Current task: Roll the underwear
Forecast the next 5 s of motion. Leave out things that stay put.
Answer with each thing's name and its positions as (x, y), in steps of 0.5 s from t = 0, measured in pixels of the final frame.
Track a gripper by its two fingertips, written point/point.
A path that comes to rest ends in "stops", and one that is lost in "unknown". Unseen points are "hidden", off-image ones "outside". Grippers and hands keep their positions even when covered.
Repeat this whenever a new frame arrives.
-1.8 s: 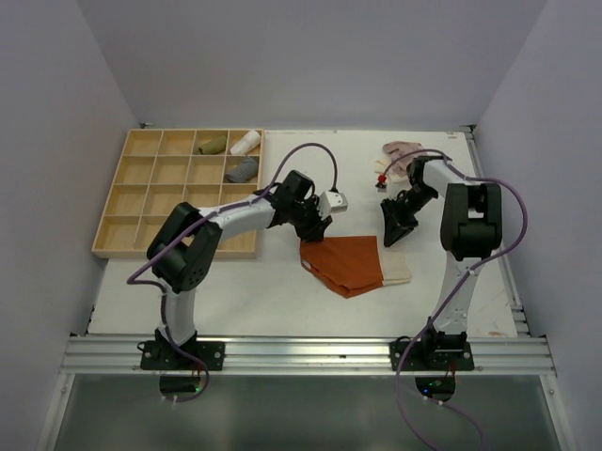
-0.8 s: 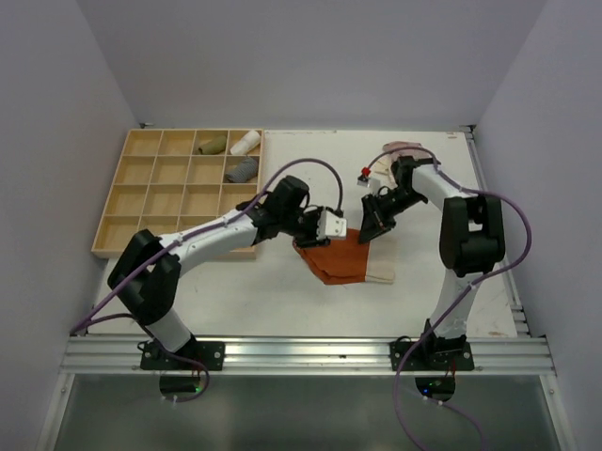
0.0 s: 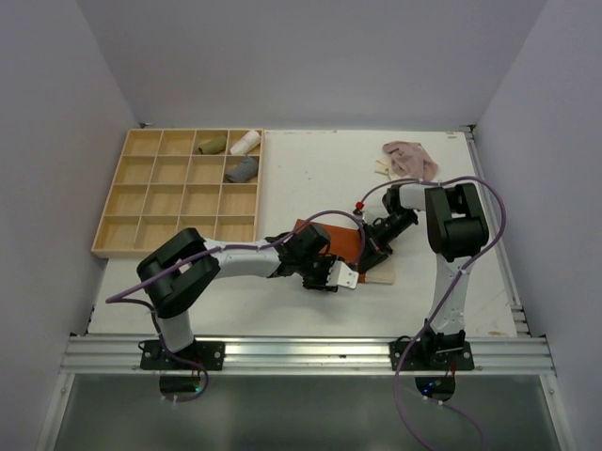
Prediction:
rust-orange underwear with cream waistband: (344, 254) (346, 254) (348, 255) (343, 265) (342, 268) (342, 269) (342, 269) (342, 271) (338, 275) (335, 265) (334, 262)
robot's left gripper: (333, 277)/(330, 289) (333, 280)/(332, 285) (333, 284)/(333, 284) (328, 290)/(328, 290) (325, 283)/(324, 288) (322, 272)/(320, 287) (325, 288)/(322, 300) (323, 293)/(323, 293) (329, 290)/(329, 290) (331, 256)/(331, 256) (328, 252)/(328, 252)
robot's right gripper: (359, 271)/(360, 272) (362, 264)/(363, 264) (364, 248)/(364, 248) (360, 267)/(360, 267) (352, 233)/(353, 233) (353, 258)/(354, 258) (351, 260)/(352, 260) (350, 253)/(350, 253) (349, 243)/(349, 243) (348, 251)/(348, 251) (347, 254)/(347, 254)

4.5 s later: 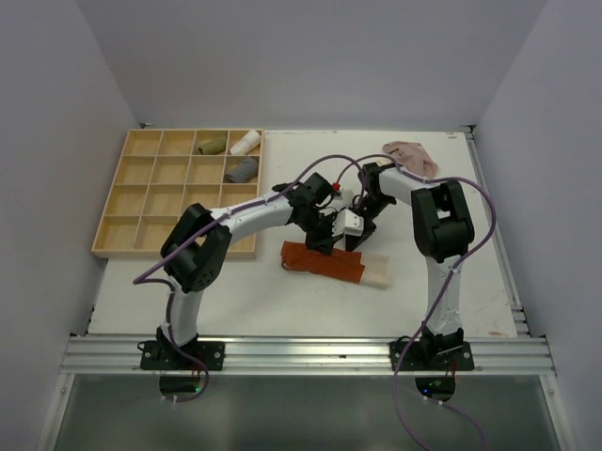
rust-orange underwear with cream waistband: (335, 264) (334, 262) (331, 259) (331, 255) (330, 254) (331, 256) (333, 252) (338, 245) (337, 245) (331, 240) (328, 236)
robot's left gripper: (331, 255)/(331, 255) (327, 252)/(327, 252) (327, 245)/(327, 245) (327, 238)/(327, 238) (327, 226)/(329, 238) (306, 181)/(315, 211) (294, 240)/(297, 248) (318, 198)/(325, 212) (272, 108)/(298, 130) (268, 146)/(287, 165) (272, 161)/(289, 180)
robot's right gripper: (347, 252)/(348, 251) (347, 254)/(347, 254) (346, 255)/(346, 255) (346, 254)/(346, 254) (346, 256)/(347, 256) (362, 265)/(362, 265) (378, 250)/(378, 250) (366, 245)/(367, 244) (321, 227)/(325, 229) (312, 220)/(315, 224) (316, 233)/(321, 238)

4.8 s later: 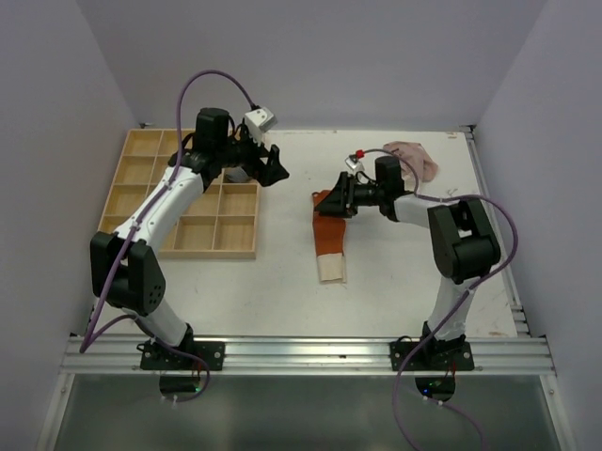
robot's left gripper: (271, 155)/(288, 174) (272, 171)/(287, 189) (270, 170)/(285, 190) (270, 176)/(284, 195) (270, 177)/(283, 197) (269, 177)/(282, 196) (291, 230)/(290, 255) (321, 269)/(314, 286) (323, 279)/(318, 290) (319, 287)/(319, 287) (321, 283)/(321, 283)
robot's right gripper: (315, 210)/(319, 214) (316, 245)/(320, 251) (312, 238)/(316, 242) (313, 258)/(317, 263) (296, 194)/(299, 198) (299, 200)/(302, 205) (303, 192)/(308, 198) (325, 252)/(327, 254) (327, 264)/(328, 265) (328, 261)/(329, 262) (324, 259)/(324, 259)

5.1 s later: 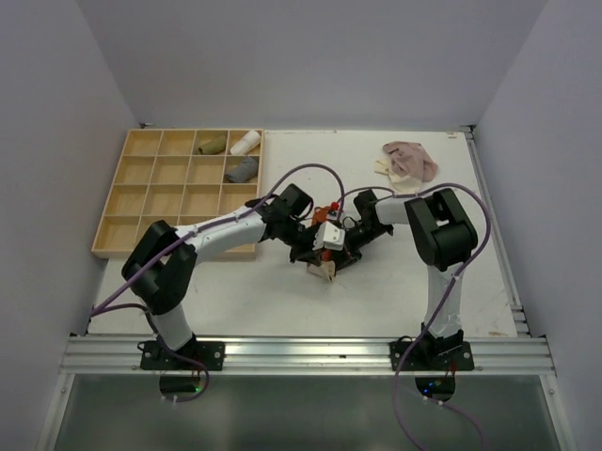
robot's left gripper: (321, 264)/(321, 264) (318, 260)/(318, 260) (327, 248)/(327, 248) (323, 250)/(323, 250) (318, 251)/(318, 251) (315, 254)/(315, 254) (318, 252)/(318, 252) (318, 251)/(319, 251) (297, 215)/(304, 222) (293, 231)/(295, 246) (316, 248)/(312, 262)
robot's right gripper: (327, 272)/(327, 272) (328, 263)/(330, 263) (347, 231)/(350, 231) (357, 241)/(360, 233) (350, 249)/(353, 235) (336, 255)/(335, 221) (326, 274)/(324, 259) (327, 267)/(326, 263) (330, 256)/(330, 255) (324, 254)/(324, 254) (323, 257)/(323, 257)

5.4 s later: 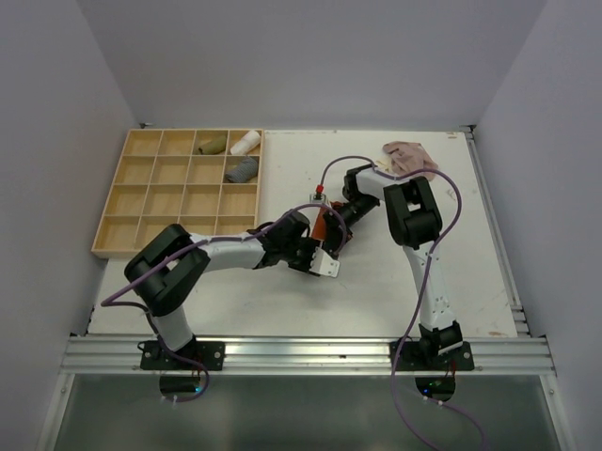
rust-orange underwear with cream waistband: (326, 231) (328, 231) (330, 232) (331, 233) (330, 235) (330, 239) (330, 240) (329, 239) (339, 239) (349, 252) (352, 258)
robot's left gripper: (319, 251)/(316, 264) (320, 251)/(318, 257) (322, 258)/(322, 259) (330, 258)/(330, 258) (329, 256)/(329, 257) (325, 265)/(325, 265) (324, 266)/(324, 266) (324, 266)/(325, 266) (289, 211)/(293, 214) (282, 212)/(285, 226) (326, 264)/(321, 279)
robot's right gripper: (323, 256)/(323, 256) (323, 256)/(323, 256) (328, 229)/(329, 227) (379, 207)/(382, 201) (343, 265)/(343, 251) (335, 266)/(333, 252) (333, 266)/(331, 249) (330, 262)/(330, 261) (336, 260)/(335, 260) (343, 268)/(343, 268) (345, 275)/(345, 275)

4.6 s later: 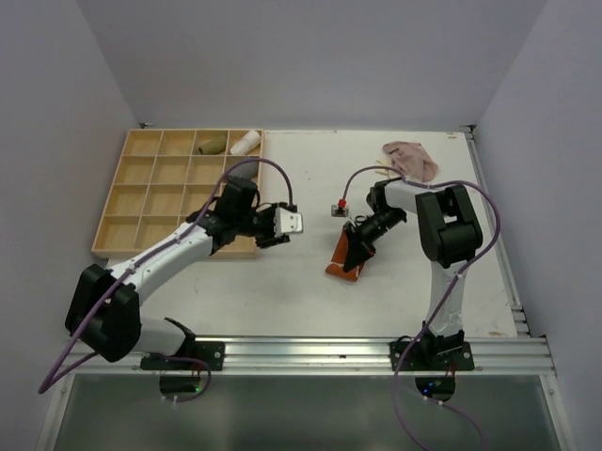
rust-orange underwear with cream waistband: (350, 254) (352, 259) (357, 258) (361, 257) (352, 255) (333, 245) (333, 247) (331, 251) (328, 253) (326, 250) (324, 248)
robot's left gripper: (289, 225)/(290, 240) (328, 267)/(323, 282) (340, 273)/(338, 279) (344, 278)/(344, 278) (330, 278)/(330, 279) (327, 268)/(327, 268) (326, 265)/(326, 266) (325, 269)/(326, 270) (323, 270)/(325, 271) (309, 249)/(312, 253) (261, 158)/(277, 183)
robot's right gripper: (344, 269)/(344, 269) (345, 275)/(345, 275) (345, 275)/(345, 275) (362, 246)/(364, 243) (349, 251)/(353, 250) (333, 218)/(339, 215) (382, 201)/(387, 191) (345, 270)/(342, 252) (339, 276)/(336, 266) (332, 266)/(332, 266) (334, 263)/(334, 263)

